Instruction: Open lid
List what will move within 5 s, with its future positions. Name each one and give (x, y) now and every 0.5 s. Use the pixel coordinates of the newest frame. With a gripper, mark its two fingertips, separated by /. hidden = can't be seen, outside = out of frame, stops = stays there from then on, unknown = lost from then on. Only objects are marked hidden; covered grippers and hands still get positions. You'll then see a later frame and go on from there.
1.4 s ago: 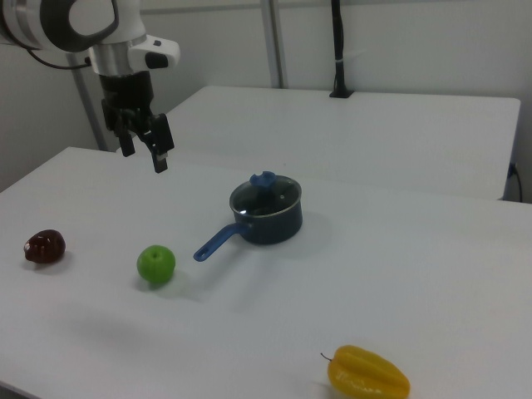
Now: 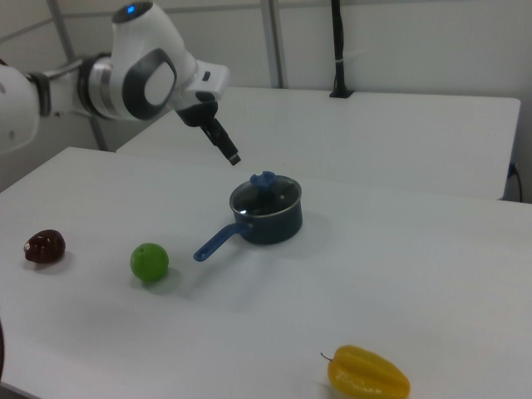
glass lid with blue knob: (265, 195) (265, 195) (265, 195) (265, 195) (265, 195) (266, 195) (276, 181) (304, 198) (340, 236) (362, 261) (362, 266)
gripper: (237, 161)/(220, 140) (254, 169)/(241, 148) (264, 180)/(251, 161) (270, 186)/(257, 167) (273, 187)/(261, 170) (273, 186)/(264, 174) (278, 173)/(269, 161) (317, 184)/(308, 170) (371, 234)/(362, 217) (369, 256)/(360, 239) (370, 260)/(360, 243)

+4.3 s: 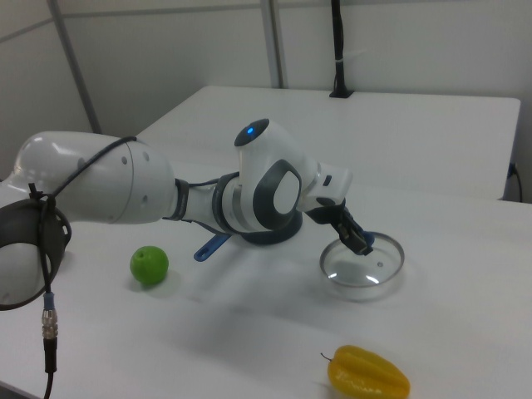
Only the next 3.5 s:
glass lid with blue knob: (362, 259) (362, 264) (362, 269) stops
gripper: (370, 250)/(360, 233) (369, 260)/(360, 243) (371, 262)/(361, 243) (378, 249)/(365, 223) (368, 206)/(354, 178) (294, 177)/(283, 154) (193, 172)/(171, 154) (174, 182)/(141, 167)

